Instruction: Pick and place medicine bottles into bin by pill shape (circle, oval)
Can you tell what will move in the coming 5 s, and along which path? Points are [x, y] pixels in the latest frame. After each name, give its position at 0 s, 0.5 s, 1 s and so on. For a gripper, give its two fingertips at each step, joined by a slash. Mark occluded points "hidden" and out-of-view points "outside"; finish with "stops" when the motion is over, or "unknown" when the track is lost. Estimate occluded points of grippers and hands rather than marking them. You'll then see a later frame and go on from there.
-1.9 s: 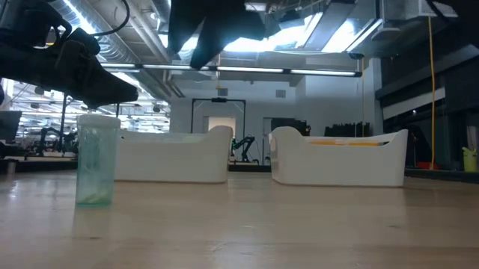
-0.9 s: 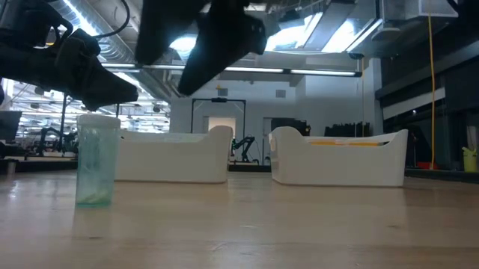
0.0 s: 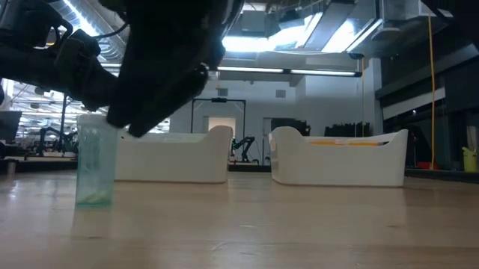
translucent green medicine bottle: [96, 161] [96, 161] [96, 161] [95, 161] [120, 115] [143, 106] [145, 130] [142, 147] hidden hidden hidden
robot's right gripper: [111, 127]/[133, 138] [77, 123]/[105, 133] [77, 143]/[106, 145] [84, 144]/[102, 145] [89, 92]/[102, 97] [141, 92]/[150, 93] [129, 114]/[139, 114] [132, 139]/[141, 138] [131, 140]/[140, 139] [128, 140]/[140, 139] [122, 134]/[133, 134]

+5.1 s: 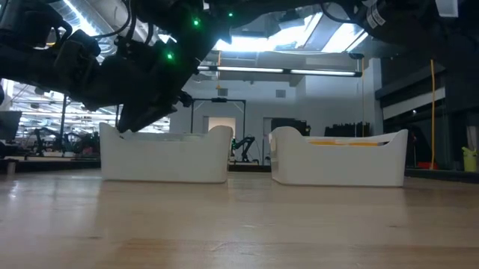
robot's right gripper: [120, 131]/[132, 131] [124, 118]/[137, 120] [130, 64]/[143, 72] [123, 33]/[133, 47] outside/[110, 28] outside/[83, 31] outside/[15, 129] outside outside outside outside

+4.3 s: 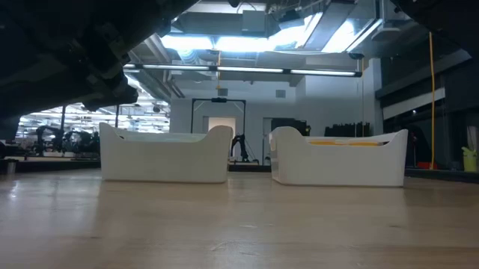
robot's right gripper: outside outside outside [134, 44]/[140, 45] [135, 61]/[138, 62] [23, 29]/[47, 53] outside outside outside outside [9, 181]/[39, 177]

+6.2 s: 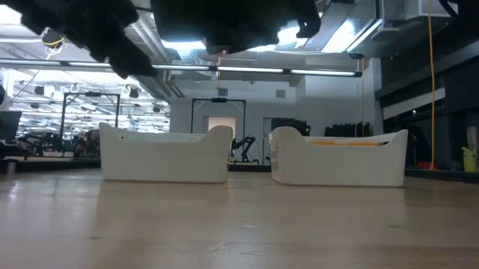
translucent pink medicine bottle: [221, 40] [219, 54] [200, 45] hidden hidden hidden [150, 16] [153, 32] [153, 35] [153, 36] [149, 44]
robot's left gripper: [156, 72]/[149, 61] [169, 41]/[160, 26] [166, 39]/[158, 22] [159, 30]/[147, 9] [153, 33]/[140, 12] [154, 48]/[145, 32] [165, 33]/[158, 15] [145, 24]/[123, 3] [147, 27]/[125, 9] [150, 37]/[127, 19] [152, 40]/[128, 21]
robot's right gripper: [213, 53]/[226, 52] [205, 68]/[220, 70] [194, 68]/[213, 77] outside/[130, 16] outside outside [136, 3]/[142, 22] [148, 43]/[154, 56] [149, 46]/[155, 59] [149, 46]/[155, 59] [145, 57]/[151, 69]

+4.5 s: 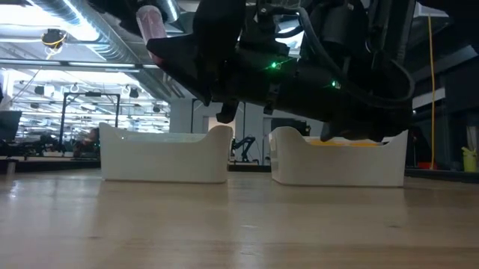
translucent pink medicine bottle: [153, 36] [149, 44] [148, 47] [148, 48] [151, 52] hidden hidden hidden hidden hidden hidden
robot's left gripper: [150, 37]/[127, 19] [152, 40]/[128, 21] [150, 38]/[130, 22] [146, 34]/[132, 23] [147, 38]/[134, 28] [159, 60]/[150, 53] [167, 88]/[161, 84] [164, 134]/[158, 133] [166, 142]/[160, 142] [167, 143]/[158, 143] [179, 120]/[170, 118]
robot's right gripper: [149, 46]/[155, 59] [145, 57]/[151, 69] [144, 60]/[151, 72] [143, 60]/[151, 73] [133, 77]/[148, 102] [117, 84]/[133, 120] [118, 65]/[136, 107] [116, 67]/[136, 109] [116, 71]/[135, 113] stops

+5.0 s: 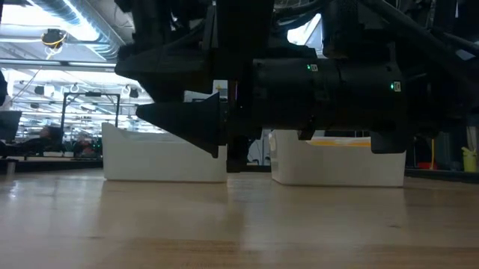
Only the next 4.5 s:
robot's left gripper: [179, 120]/[170, 118] [171, 62]/[159, 55] [138, 33]/[128, 20] [128, 53]/[118, 39] [127, 57]/[116, 43] stops
robot's right gripper: [116, 71]/[136, 113] [116, 71]/[136, 113] [114, 70]/[134, 112] [111, 70]/[131, 113] [109, 72]/[125, 114] [144, 28]/[131, 69] [268, 23]/[252, 48] [392, 50]/[362, 71] [413, 58]/[383, 70] [430, 38]/[396, 53]

